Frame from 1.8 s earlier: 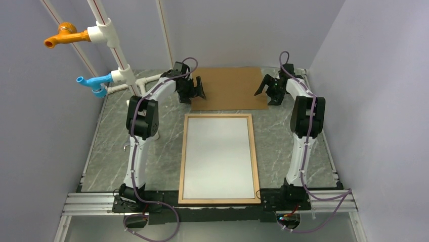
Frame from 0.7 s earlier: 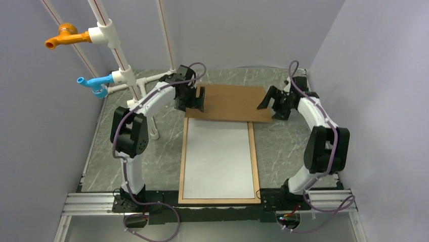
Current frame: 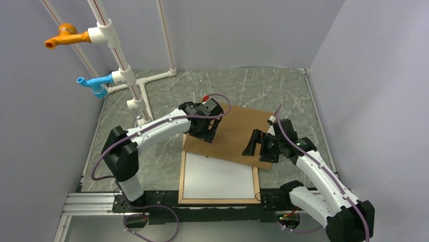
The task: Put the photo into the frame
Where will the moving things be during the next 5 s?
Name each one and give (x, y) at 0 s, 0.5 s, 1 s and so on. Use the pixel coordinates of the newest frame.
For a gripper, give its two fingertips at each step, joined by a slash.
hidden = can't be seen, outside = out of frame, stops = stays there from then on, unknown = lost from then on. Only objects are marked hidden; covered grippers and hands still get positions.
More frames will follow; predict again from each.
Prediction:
brown backing board: (232, 133) (233, 133) (233, 133) (232, 136) (230, 142) (223, 143) (210, 146) (201, 154) (198, 156) (199, 155) (203, 144)
robot's left gripper: (186, 133)/(205, 140) (195, 154)/(213, 157) (212, 161)/(228, 159) (214, 164)/(230, 161) (208, 164)/(225, 162) (193, 152)/(212, 152) (175, 144)/(196, 144) (164, 154)/(185, 156) (166, 161)/(186, 162) (172, 169)/(190, 167) (172, 169)/(190, 167)
robot's right gripper: (243, 153)/(259, 159) (244, 131)/(260, 137) (248, 101)/(263, 108) (248, 112)/(263, 119) (253, 124)/(269, 131) (248, 143)/(263, 149) (230, 157)/(246, 161) (219, 176)/(236, 174) (219, 163)/(236, 163) (221, 152)/(235, 156) (220, 149)/(222, 150)

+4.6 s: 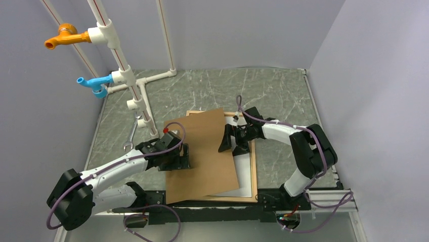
brown backing board: (199, 154) (204, 140) (209, 125) (233, 117) (238, 120) (232, 124) (229, 126) (222, 128) (210, 132) (206, 136) (207, 135)
robot's left gripper: (172, 169)/(190, 167) (173, 168)/(191, 166) (174, 152)/(191, 150) (183, 132)/(200, 130) (183, 140)/(200, 137) (184, 139)/(201, 136) (183, 138)/(200, 135) (189, 133)/(202, 130) (196, 131)/(207, 128) (193, 137)/(196, 136) (191, 136)/(191, 136)
robot's right gripper: (219, 151)/(231, 155) (221, 148)/(221, 148) (225, 127)/(226, 127) (247, 115)/(248, 115) (246, 114)/(247, 114) (232, 118)/(238, 117) (213, 118)/(233, 115) (206, 120)/(225, 119) (207, 120)/(225, 119) (216, 121)/(233, 123) (230, 124)/(247, 127)

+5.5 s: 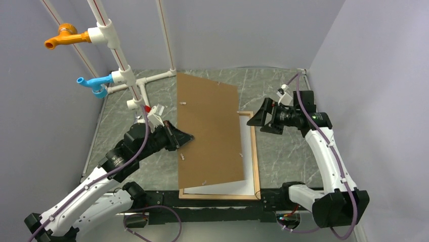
brown backing board: (210, 132) (215, 129) (219, 126) (222, 125) (224, 125) (227, 133) (227, 138) (227, 139) (228, 140) stops
robot's left gripper: (193, 136)/(193, 136) (198, 130)/(198, 130) (196, 129)/(196, 129) (188, 130)/(195, 128) (177, 128)/(191, 125) (180, 131)/(196, 129) (196, 120)/(213, 119) (218, 95)/(234, 95) (229, 90)/(243, 89) (237, 90)/(250, 91) (242, 94)/(254, 96)
robot's right gripper: (247, 123)/(260, 129) (250, 122)/(254, 126) (253, 119)/(253, 120) (253, 121)/(253, 121) (253, 117)/(253, 117) (250, 127)/(251, 127) (250, 132)/(250, 132) (251, 133)/(251, 133) (251, 133)/(251, 133) stops

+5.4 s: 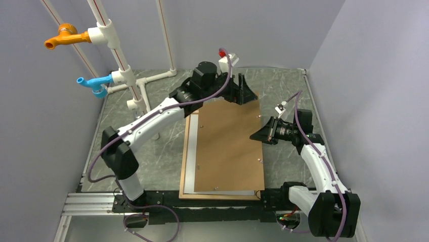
brown backing board: (229, 144) (228, 145) (228, 145) (226, 145) (224, 148) (220, 149) (216, 149) (215, 151) stops
robot's left gripper: (245, 92)/(257, 97) (216, 107)/(231, 111) (183, 135)/(198, 135) (174, 149)/(188, 147) (177, 150)/(191, 147) (181, 150)/(195, 148) (181, 149)/(195, 147) (180, 150)/(194, 148) (179, 145)/(196, 144) (176, 143)/(194, 143) (174, 142)/(193, 142)
robot's right gripper: (251, 136)/(251, 136) (250, 136)/(250, 136) (250, 134)/(250, 134) (248, 135)/(248, 135) (246, 138)/(246, 138) (243, 140)/(243, 140) (238, 142)/(238, 142) (237, 144)/(237, 145) (235, 147)/(244, 152) (231, 148)/(245, 153) (231, 149)/(248, 151)

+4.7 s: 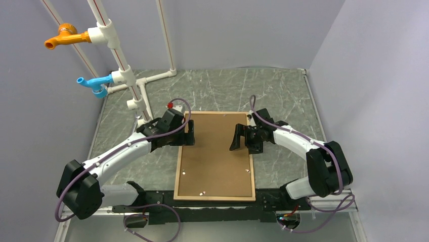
robot's left gripper: (176, 141)/(194, 141) (172, 143)/(191, 142) (169, 152)/(187, 151) (170, 157)/(187, 156) (172, 156)/(186, 155) (179, 152)/(188, 152) (184, 150)/(184, 150) (184, 150)/(185, 150) (178, 156)/(192, 156) (182, 159)/(195, 158) (183, 164)/(195, 164)
robot's right gripper: (230, 149)/(246, 153) (233, 149)/(250, 151) (238, 144)/(254, 146) (247, 139)/(254, 140) (248, 137)/(252, 137) (248, 132)/(252, 132) (247, 124)/(252, 124) (242, 118)/(251, 119) (245, 129)/(260, 132) (244, 147)/(259, 150) (245, 153)/(260, 156)

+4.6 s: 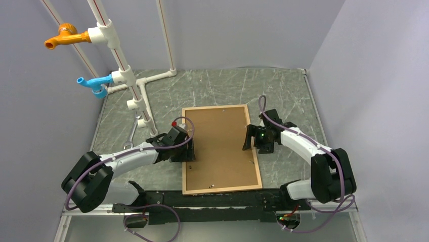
robot's left gripper: (183, 160)/(195, 159) (184, 164)/(194, 164) (188, 164)/(188, 164) (178, 168)/(190, 166) (178, 170)/(191, 169) (183, 171)/(196, 170) (188, 170)/(190, 170) (185, 169)/(198, 169) (182, 162)/(198, 160) (174, 160)/(190, 158) (173, 163)/(189, 161)
robot's right gripper: (244, 149)/(258, 152) (245, 154)/(260, 157) (245, 155)/(260, 158) (245, 155)/(260, 158) (245, 155)/(260, 158) (245, 155)/(260, 158) (246, 155)/(260, 158) (246, 155)/(260, 158) (241, 157)/(256, 159) (238, 161)/(253, 161) (248, 164)/(251, 164)

